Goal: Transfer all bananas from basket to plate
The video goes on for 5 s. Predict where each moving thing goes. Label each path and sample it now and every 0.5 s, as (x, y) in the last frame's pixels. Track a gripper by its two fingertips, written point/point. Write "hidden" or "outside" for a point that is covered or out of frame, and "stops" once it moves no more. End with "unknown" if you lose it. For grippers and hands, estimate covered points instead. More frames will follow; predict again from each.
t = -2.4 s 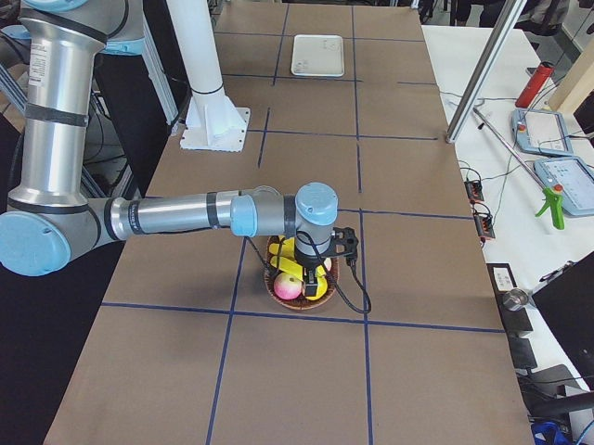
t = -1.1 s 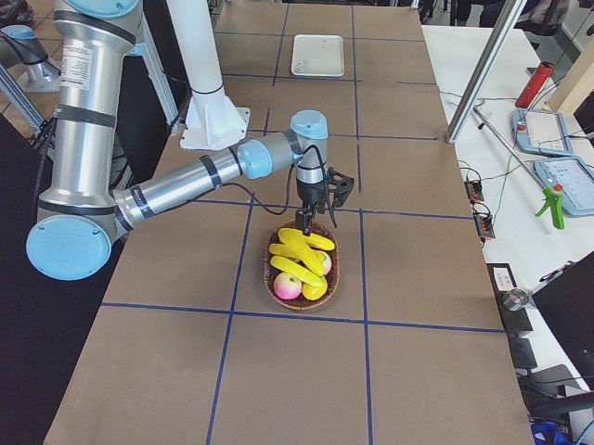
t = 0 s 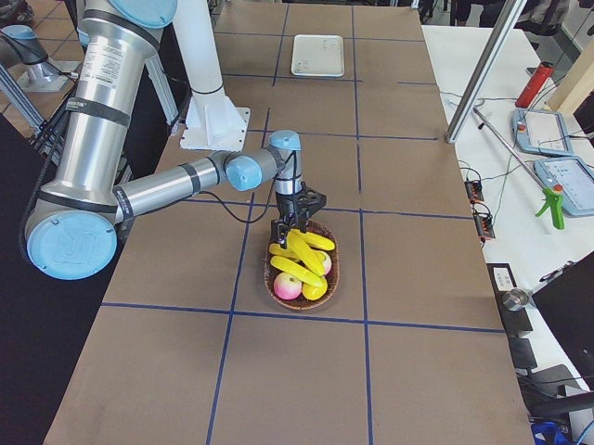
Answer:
curved yellow banana: (303, 250) (310, 250) (320, 219) (329, 182) (336, 149) (336, 122) (334, 101) (328, 89) (322, 78) (319, 70) (321, 69)
robot's left gripper: outside outside outside outside outside outside (348, 11)/(345, 13) (349, 27)/(348, 29) (350, 32)/(354, 33) (343, 47)/(349, 47) (335, 59)/(344, 58)
robot's right gripper: (302, 233)/(285, 248) (298, 240)/(289, 248) (298, 221)/(291, 228) (312, 183)/(308, 191) (327, 142)/(326, 150) (328, 113)/(328, 122) (323, 99)/(325, 108) (313, 87)/(315, 96) (304, 75)/(306, 85) (303, 70)/(305, 80) (306, 69)/(308, 78)

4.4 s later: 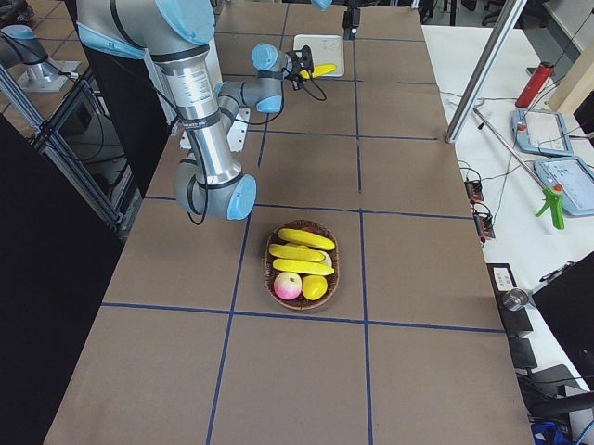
curved yellow banana: (318, 70) (321, 70) (322, 69) (322, 68) (323, 67) (324, 62) (327, 52) (330, 43) (329, 37) (322, 38) (321, 39)
robot's left gripper: (346, 41)/(351, 41) (337, 56)/(345, 55) (331, 65)/(340, 65) (325, 70)/(333, 70) (325, 73)/(330, 73) (325, 72)/(328, 72) (330, 67)/(333, 67) (342, 48)/(346, 48) (330, 39)/(333, 41) (326, 39)/(328, 42) (328, 34)/(331, 37)
robot's right gripper: (303, 70)/(305, 80) (306, 69)/(307, 79) (306, 68)/(308, 77) (308, 68)/(309, 77) (308, 67)/(310, 77) (311, 65)/(313, 80) (312, 61)/(315, 83) (326, 83)/(326, 104) (342, 110)/(343, 128) (350, 124)/(354, 142) (350, 125)/(355, 144)

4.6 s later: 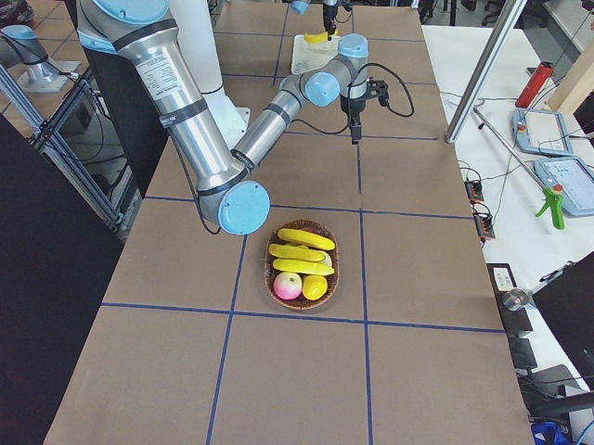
long yellow banana: (307, 238) (307, 238) (307, 238) (307, 238) (307, 238) (307, 238) (307, 238) (310, 230) (312, 219) (322, 187) (338, 138)
robot's left gripper: (326, 37)/(328, 40) (329, 31)/(332, 36) (334, 18)/(338, 25) (339, 15)/(343, 20) (341, 15)/(344, 20) (341, 14)/(345, 19) (341, 14)/(345, 19) (341, 14)/(345, 19) (341, 15)/(344, 20) (343, 15)/(345, 20) (347, 27)/(350, 31)
robot's right gripper: (350, 124)/(355, 143) (350, 125)/(355, 144) (346, 135)/(350, 154) (320, 174)/(323, 194) (304, 207)/(303, 228) (301, 216)/(299, 236) (298, 224)/(296, 243) (295, 229)/(294, 244) (296, 224)/(296, 233) (312, 190)/(312, 200) (329, 137)/(329, 147)

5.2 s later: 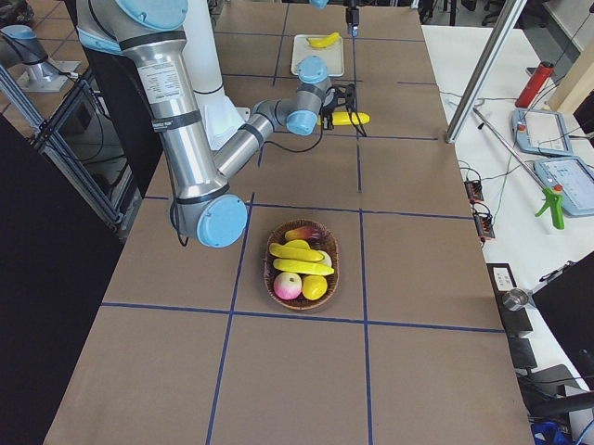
long yellow banana: (344, 119) (343, 107) (341, 96) (339, 85) (337, 82) (337, 82) (340, 77) (346, 71) (351, 65) (336, 57) (330, 52)
robot's left gripper: (349, 34)/(353, 36) (343, 51)/(351, 51) (338, 65)/(348, 63) (336, 79)/(346, 76) (335, 85)/(345, 83) (337, 87)/(344, 86) (338, 87)/(343, 86) (340, 85)/(345, 85) (352, 73)/(357, 73) (349, 57)/(354, 59) (337, 43)/(341, 46)
robot's right gripper: (331, 118)/(331, 129) (329, 95)/(329, 106) (326, 85)/(326, 95) (322, 81)/(322, 91) (320, 79)/(320, 90) (319, 79)/(320, 90) (320, 77)/(321, 91) (323, 71)/(324, 94) (333, 82)/(332, 104) (350, 110)/(349, 131) (362, 129)/(364, 151)

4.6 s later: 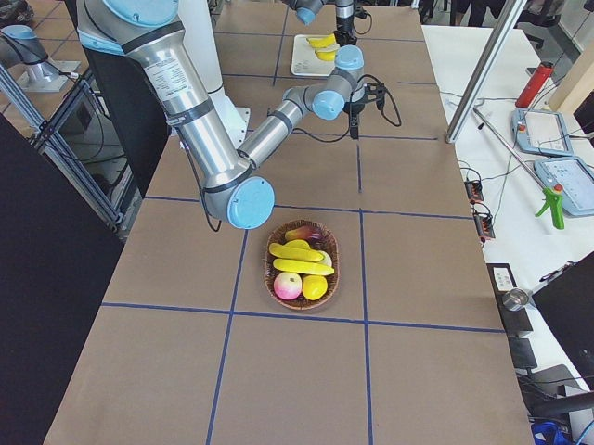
robot's left gripper: (343, 54)/(348, 57) (336, 40)/(340, 43) (336, 41)/(340, 44) (336, 41)/(340, 45) (340, 27)/(346, 36) (342, 23)/(347, 30) stops
robot's right gripper: (354, 117)/(354, 137) (364, 133)/(365, 154) (364, 135)/(366, 157) (364, 134)/(366, 156) (366, 134)/(368, 155) (362, 153)/(365, 175) (337, 196)/(338, 218) (314, 215)/(307, 237) (300, 225)/(290, 245) (292, 231)/(282, 250) (287, 237)/(278, 255)

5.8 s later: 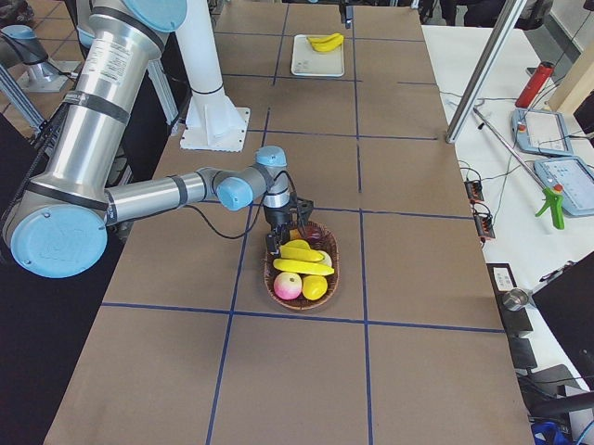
yellow banana: (297, 252) (294, 246) (292, 236) (295, 219) (304, 193) (324, 147) (327, 123) (328, 99) (326, 94) stops
robot's left gripper: (343, 24)/(347, 29) (343, 25)/(347, 30) (343, 25)/(347, 30) (343, 25)/(347, 30) (344, 25)/(348, 29) (348, 33)/(352, 37) (348, 49)/(355, 52) (345, 55)/(358, 56) (340, 62)/(357, 62) (332, 67)/(350, 68) (327, 71)/(344, 73)
robot's right gripper: (287, 240)/(278, 257) (285, 244)/(277, 258) (284, 249)/(279, 257) (282, 238)/(279, 245) (295, 203)/(293, 209) (318, 154)/(317, 161) (322, 123)/(322, 130) (321, 106)/(322, 113) (320, 101)/(321, 107) stops

